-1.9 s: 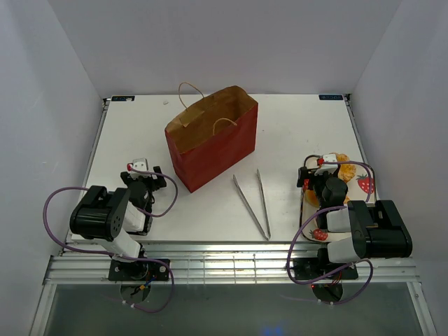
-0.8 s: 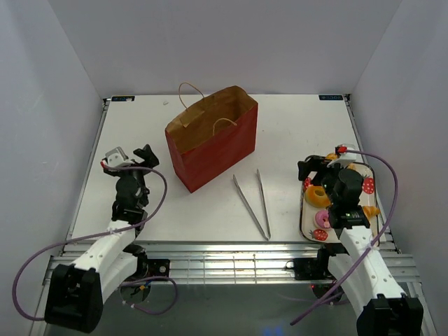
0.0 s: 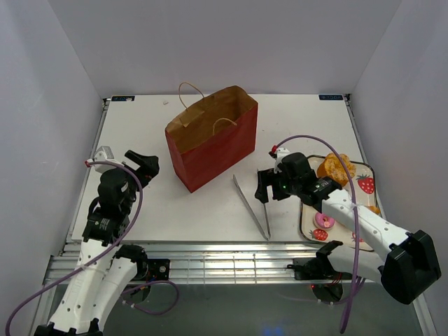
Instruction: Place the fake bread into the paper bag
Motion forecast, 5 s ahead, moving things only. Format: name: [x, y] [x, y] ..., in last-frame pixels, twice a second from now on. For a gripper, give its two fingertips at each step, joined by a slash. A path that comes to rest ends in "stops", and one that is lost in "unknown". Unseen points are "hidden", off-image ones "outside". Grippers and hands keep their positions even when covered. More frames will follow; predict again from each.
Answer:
metal tongs: [256, 204] [256, 204] [256, 204] [259, 205] [266, 203] [284, 199] [305, 199] [312, 199] [311, 199] [311, 200] [314, 202]
robot's left gripper: [139, 171]/[155, 157] [145, 180]/[161, 167] [147, 181]/[163, 169] [148, 182]/[164, 171] [150, 180]/[166, 169] [153, 177]/[168, 167] [157, 177]/[172, 168] [161, 176]/[175, 168] stops
robot's right gripper: [256, 195]/[274, 189] [256, 209]/[274, 202] [250, 214]/[269, 205] [250, 210]/[263, 205] [259, 204]/[271, 200] [276, 200]/[289, 199] [302, 200]/[316, 202] [306, 203]/[320, 205] [301, 202]/[315, 204] [300, 203]/[314, 205] [304, 207]/[317, 208]

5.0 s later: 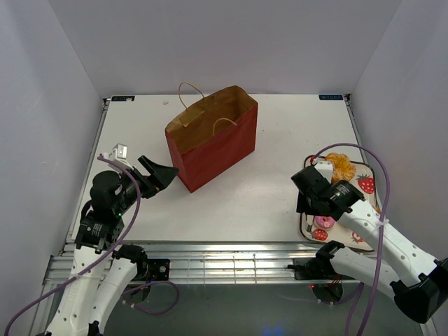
metal tongs: [314, 202] [311, 204] [311, 204] [313, 202] [304, 183] [293, 146] [266, 118] [255, 117] [253, 123] [251, 124] [249, 124]
orange ring-shaped bagel: hidden hidden hidden hidden hidden [276, 116] [243, 87] [230, 90] [228, 98] [226, 102] [225, 103]
robot's left gripper: [163, 176]/[177, 168] [164, 177]/[178, 169] [164, 177]/[178, 169] [164, 177]/[178, 169] [163, 179]/[177, 171] [159, 180]/[174, 172] [158, 184]/[171, 175] [158, 176]/[171, 162] [168, 178]/[176, 160] [171, 178]/[180, 160] [168, 165]/[179, 149]
robot's right gripper: [304, 207]/[317, 208] [302, 208]/[315, 210] [305, 208]/[313, 209] [307, 208]/[313, 209] [306, 195]/[310, 196] [288, 142]/[292, 141] [257, 113]/[260, 112] [252, 127]/[255, 126] [250, 128]/[254, 127] [246, 124]/[249, 123] [245, 126]/[248, 125]

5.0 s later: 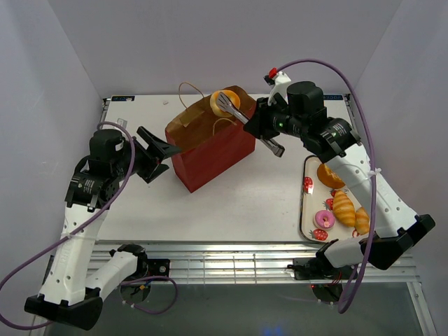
metal tongs: [249, 124] [246, 125] [246, 125] [279, 128] [303, 165] [320, 178] [330, 169] [331, 160] [329, 162] [328, 165] [332, 156]
robot's left gripper: [168, 165]/[179, 149] [164, 157]/[177, 143] [164, 158]/[178, 144] [166, 152]/[179, 137] [176, 152]/[188, 137] [176, 146]/[189, 130] [174, 146]/[187, 131] [171, 140]/[184, 125] [168, 140]/[182, 125] [168, 141]/[181, 125] [167, 144]/[180, 128]
robot's right gripper: [245, 126]/[248, 125] [241, 128]/[248, 126] [240, 129]/[248, 127] [271, 129]/[281, 128] [302, 167]/[311, 168] [311, 182]/[321, 185] [327, 178]/[338, 180] [323, 167]/[338, 168] [321, 172]/[335, 173] [323, 174]/[333, 174] [329, 170]/[333, 170]

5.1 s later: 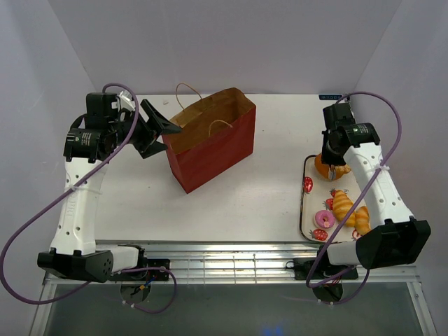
metal tongs: [333, 153] [316, 120] [288, 94] [257, 98] [248, 111] [248, 121] [248, 122] [256, 116] [291, 132] [322, 171] [334, 183]
large round crumb-topped bun: [333, 164] [298, 109] [252, 73] [216, 83] [211, 101] [216, 116] [219, 120] hidden hidden hidden hidden
robot's left gripper: [168, 146]/[180, 129] [165, 150]/[177, 133] [163, 158]/[173, 140] [163, 159]/[172, 141] [162, 160]/[171, 141] [162, 160]/[171, 142] [163, 160]/[172, 142] [163, 158]/[173, 141] [165, 151]/[177, 135] [171, 140]/[184, 125] [173, 141]/[185, 127]
robot's right gripper: [330, 164]/[334, 164] [315, 122]/[318, 123] [286, 93]/[288, 93] [246, 106]/[248, 106] [243, 114]/[245, 113] [243, 126]/[247, 125] [242, 126]/[250, 125] [248, 115]/[256, 114] [287, 134]/[297, 134] [318, 173]/[329, 176] [330, 191]/[342, 194]

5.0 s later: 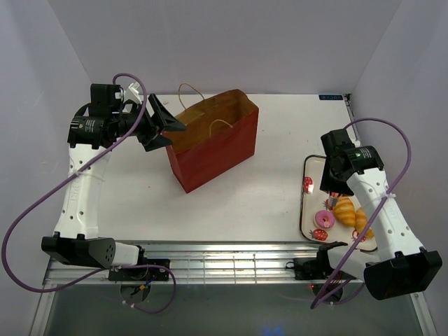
metal tongs: [335, 184] [337, 184] [337, 185] [337, 185] [338, 186] [338, 186] [333, 178] [328, 168] [323, 148] [308, 115] [274, 88]
straight striped croissant: [344, 208] [344, 208] [344, 208] [344, 209] [344, 209] [342, 208] [332, 198] [321, 184] [310, 157] [284, 118] [244, 85]
robot's left gripper: [173, 141]/[185, 127] [173, 141]/[186, 128] [172, 141]/[184, 128] [172, 142]/[184, 128] [171, 143]/[183, 129] [171, 143]/[183, 129] [171, 146]/[182, 130] [168, 151]/[179, 134] [170, 157]/[179, 140] [172, 165]/[180, 148] [171, 164]/[178, 146]
robot's right gripper: [330, 192]/[343, 194] [331, 192]/[344, 194] [331, 193]/[344, 195] [332, 193]/[344, 195] [334, 194]/[346, 197] [335, 196]/[342, 197] [329, 182]/[335, 184] [325, 171]/[330, 173] [320, 151]/[324, 152] [303, 116]/[307, 118] [267, 86]/[270, 87]

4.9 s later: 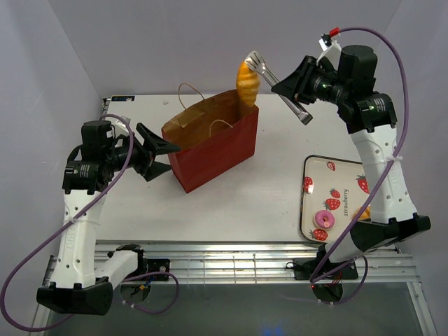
metal tongs: [278, 87] [253, 93] [246, 101] [245, 106] [250, 107] [271, 113] [307, 138] [334, 165] [352, 186] [362, 193] [361, 199]
straight striped croissant: [248, 83] [224, 93] [219, 102] [220, 121] [215, 144] stops
robot's left gripper: [171, 166]/[179, 147] [167, 157]/[176, 140] [167, 158]/[177, 141] [167, 156]/[177, 139] [167, 156]/[176, 138] [166, 156]/[175, 138] [168, 154]/[176, 137] [178, 149]/[184, 130] [179, 143]/[185, 123] stops
robot's right gripper: [273, 88]/[276, 89] [247, 96]/[251, 97] [241, 103]/[245, 104] [240, 108]/[247, 110] [242, 109]/[250, 109] [264, 110]/[274, 110] [301, 137]/[313, 139] [327, 167]/[340, 172] [343, 190]/[354, 196] [353, 193]/[366, 201] [353, 201]/[366, 211]

